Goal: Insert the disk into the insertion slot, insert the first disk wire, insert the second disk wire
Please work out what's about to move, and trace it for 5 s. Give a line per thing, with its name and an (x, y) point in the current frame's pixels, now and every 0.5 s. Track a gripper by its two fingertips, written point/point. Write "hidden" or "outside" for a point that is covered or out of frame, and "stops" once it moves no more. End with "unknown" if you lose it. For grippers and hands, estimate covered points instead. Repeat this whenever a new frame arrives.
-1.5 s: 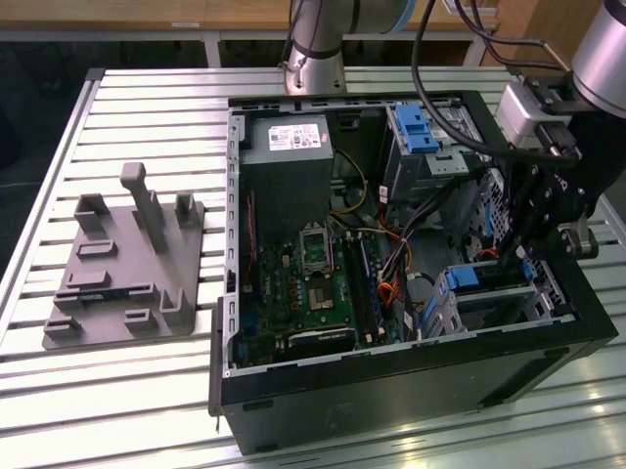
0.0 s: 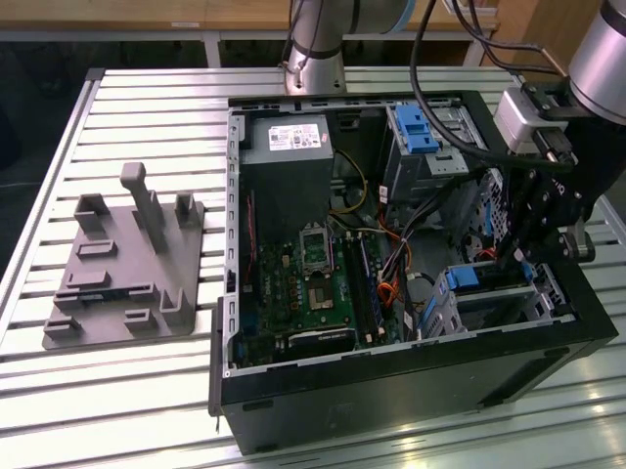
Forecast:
gripper: (518, 233)/(521, 238) (517, 234)/(521, 238) (517, 234)/(521, 239) (517, 235)/(521, 240) (518, 236)/(522, 242) (515, 224)/(531, 244) (521, 207)/(541, 233) (529, 193)/(550, 219) stops

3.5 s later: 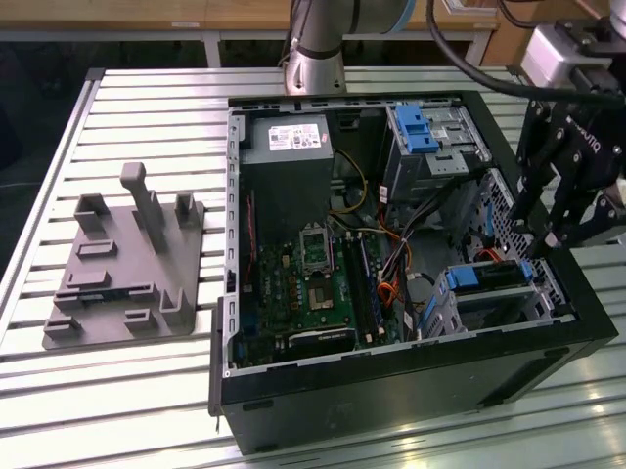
gripper: (529, 193)/(550, 219) (529, 193)/(550, 219) (529, 193)/(550, 219) (529, 193)/(550, 219) (528, 191)/(549, 216) (525, 189)/(547, 213) (527, 193)/(551, 214) (522, 189)/(545, 208) (508, 189)/(530, 207) (504, 190)/(526, 208) (501, 192)/(524, 210)

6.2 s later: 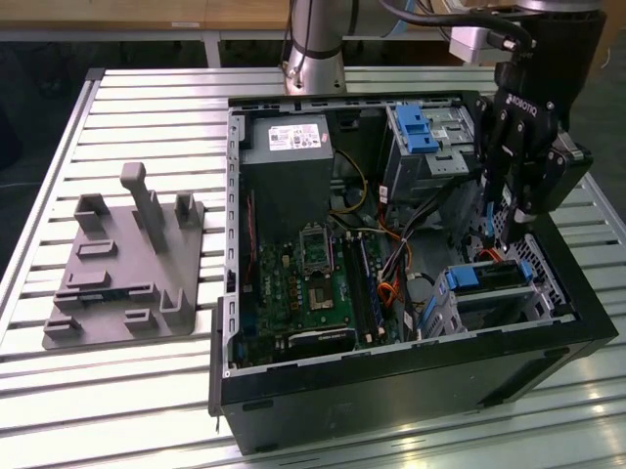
gripper: (496, 201)/(520, 218) (493, 205)/(517, 221) (491, 207)/(516, 224) (491, 213)/(512, 226) (491, 215)/(509, 228) (494, 220)/(504, 226) (493, 220)/(503, 226) (491, 219)/(501, 225) stops

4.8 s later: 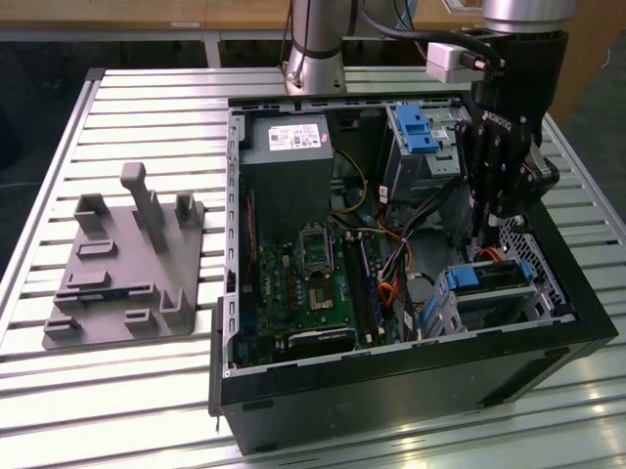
gripper: (488, 220)/(497, 226) (489, 221)/(495, 225) (489, 222)/(495, 226) (490, 222)/(496, 225) (493, 220)/(499, 224) (497, 218)/(504, 222) (496, 219)/(501, 223) (492, 220)/(498, 224) (488, 219)/(493, 223) (484, 214)/(489, 219) (482, 210)/(486, 215)

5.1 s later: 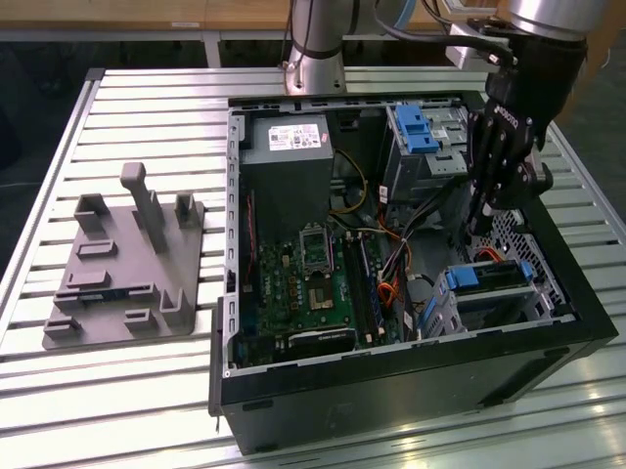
blue SATA data cable: (477, 216) (478, 217) (479, 218) (483, 223) (486, 229) (488, 234) (490, 238) (491, 242) stops
gripper: (482, 210)/(487, 214) (485, 211)/(489, 216) (488, 212)/(492, 218) (491, 216)/(496, 221) (495, 221)/(499, 227) (495, 222)/(499, 228) (498, 226)/(503, 232) stops

